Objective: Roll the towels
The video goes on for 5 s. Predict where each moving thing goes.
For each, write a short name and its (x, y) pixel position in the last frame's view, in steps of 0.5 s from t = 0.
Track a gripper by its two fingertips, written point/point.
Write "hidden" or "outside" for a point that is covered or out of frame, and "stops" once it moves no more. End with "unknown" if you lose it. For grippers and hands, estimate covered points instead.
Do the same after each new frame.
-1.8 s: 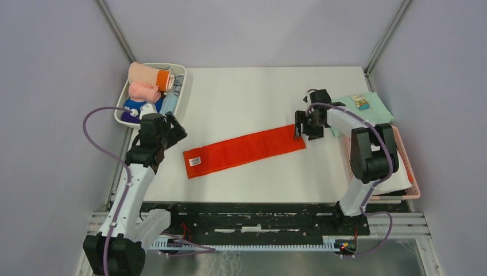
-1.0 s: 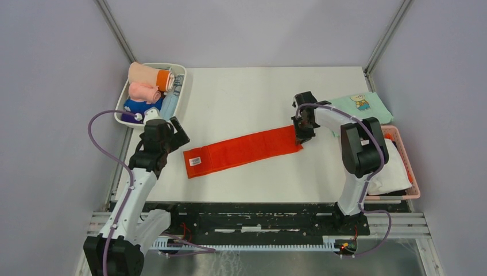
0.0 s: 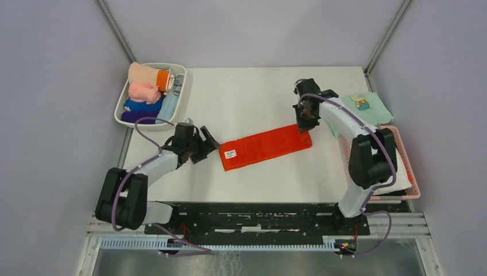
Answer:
red towel: (266, 147) (257, 149) (255, 151) (254, 153) (253, 153) (253, 153) (253, 152) (252, 151) (246, 147) (239, 146) (236, 145)
robot's left gripper: (207, 155)/(220, 146) (219, 154)/(225, 150) (223, 155)/(226, 152) (224, 155)/(226, 153) (224, 155)/(226, 153) (209, 157)/(216, 151) (232, 146)/(238, 142) (224, 152)/(228, 148) (222, 146)/(228, 143) (219, 133)/(227, 128) (217, 122)/(228, 118)
robot's right gripper: (302, 131)/(302, 131) (259, 141)/(259, 141) (240, 150)/(240, 150) (237, 159)/(237, 159) (230, 162)/(235, 160) (253, 141)/(260, 140) (272, 140)/(276, 143) (272, 146)/(275, 150) (266, 118)/(269, 122) (267, 140)/(270, 144) (264, 140)/(268, 144)

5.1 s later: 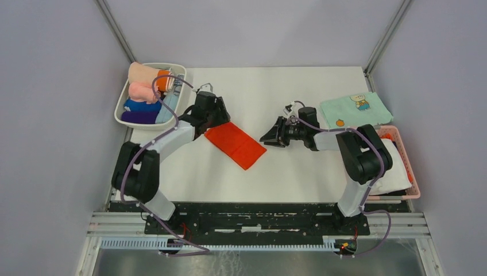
robot's left gripper: (219, 120)/(230, 117) (235, 157)/(245, 157) (230, 156)/(241, 157) (243, 158)/(252, 162) (236, 164)/(245, 170) (241, 164)/(246, 167) (247, 162)/(251, 163) (251, 162)/(255, 163) (251, 161)/(256, 162) (250, 160)/(259, 165) (252, 155)/(258, 159)
robot's right gripper: (261, 140)/(264, 143) (257, 146)/(261, 149) (259, 147)/(263, 149) (263, 147)/(269, 148) (261, 150)/(267, 151) (262, 151)/(267, 152) (265, 152)/(274, 155) (260, 152)/(269, 156) (262, 150)/(265, 151) stops

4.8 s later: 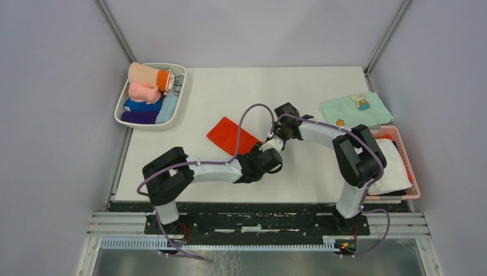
robot's left gripper: (253, 155)/(260, 160) (255, 158)/(255, 158) (253, 155)/(253, 155) (253, 154)/(253, 154) (254, 154)/(254, 154) (255, 155)/(255, 155) (247, 162)/(250, 160) (250, 156)/(258, 158) (259, 157)/(266, 162) (257, 158)/(263, 162) (256, 155)/(260, 158)
robot's right gripper: (262, 149)/(262, 149) (261, 149)/(262, 149) (264, 139)/(271, 144) (258, 143)/(264, 148) (256, 142)/(260, 146) (258, 144)/(260, 145) (263, 148)/(263, 148) stops

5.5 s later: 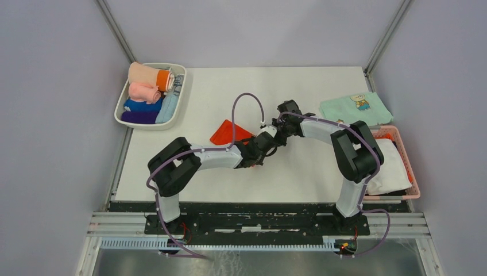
robot's left gripper: (257, 155)/(259, 156) (258, 159)/(264, 163) (263, 157)/(269, 161) (259, 157)/(264, 161) (258, 156)/(263, 160) (258, 155)/(263, 160) (257, 153)/(262, 157) (251, 154)/(256, 157) (248, 152)/(253, 153) (251, 152)/(255, 153) (254, 153)/(259, 154)

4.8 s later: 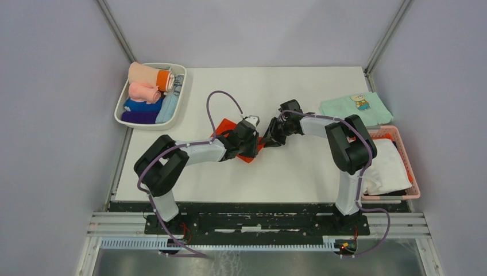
red towel: (237, 140) (238, 140) (238, 141) (238, 145) (236, 150) (235, 152) (234, 152) (237, 154) stops
robot's left gripper: (254, 152)/(258, 153) (255, 154)/(261, 156) (255, 155)/(255, 155) (254, 156)/(254, 156) (251, 159)/(251, 159) (250, 159)/(250, 159) (250, 159)/(250, 158) (245, 157)/(252, 154) (258, 159)/(267, 162) stops
robot's right gripper: (260, 143)/(264, 146) (262, 143)/(265, 146) (260, 141)/(266, 145) (260, 133)/(266, 140) (256, 139)/(261, 146) (251, 147)/(256, 152) (251, 151)/(252, 151) (256, 152)/(257, 152) stops

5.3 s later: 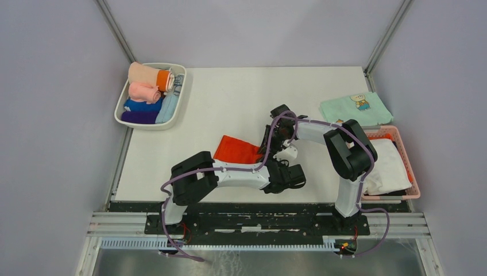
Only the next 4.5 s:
red towel: (240, 153) (240, 153) (237, 153) (231, 155) (228, 158) (228, 161) (240, 158) (253, 152) stops
robot's left gripper: (258, 160)/(265, 164) (254, 162)/(261, 166) (252, 164)/(253, 164) (244, 161)/(244, 161) (240, 162)/(240, 162) (241, 164)/(241, 163) (245, 159)/(251, 155) (263, 152)/(274, 155) (267, 157)/(276, 162) (265, 160)/(268, 161)
robot's right gripper: (259, 154)/(260, 154) (258, 154)/(260, 154) (257, 153)/(258, 154) (254, 140)/(262, 145) (242, 146)/(248, 152) (239, 153)/(241, 155) (254, 148)/(255, 149) (270, 148)/(272, 148) stops

